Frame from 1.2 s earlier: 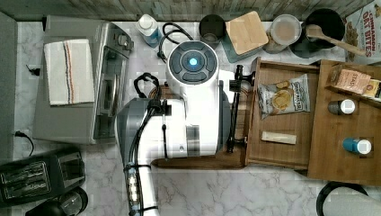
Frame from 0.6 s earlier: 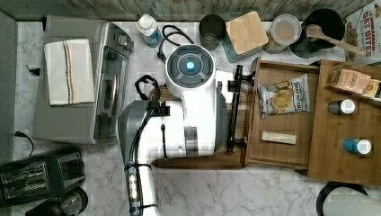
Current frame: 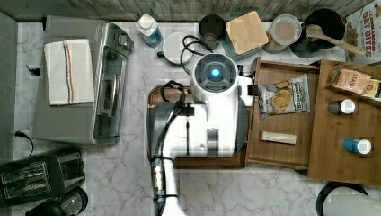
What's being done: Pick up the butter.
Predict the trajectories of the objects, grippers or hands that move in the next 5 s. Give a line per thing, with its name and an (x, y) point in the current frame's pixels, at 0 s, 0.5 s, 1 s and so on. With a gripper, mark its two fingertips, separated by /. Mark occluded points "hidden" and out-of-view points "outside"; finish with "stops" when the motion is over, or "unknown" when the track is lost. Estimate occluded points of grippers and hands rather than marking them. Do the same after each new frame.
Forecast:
gripper: (212, 106)/(208, 102) (255, 98)/(251, 92) (292, 124)/(288, 99) (300, 129)/(302, 101) (292, 135)/(296, 109) (289, 144)/(292, 119) (281, 150)/(284, 126) (279, 148)/(283, 125) (278, 144)/(281, 130) (280, 139)/(281, 134) (280, 139)/(281, 135)

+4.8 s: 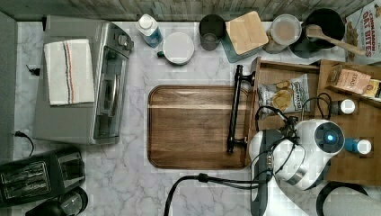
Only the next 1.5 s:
gripper: (283, 137)/(284, 132) (282, 138)/(282, 133) (279, 128)/(279, 122) (255, 117)/(255, 111)

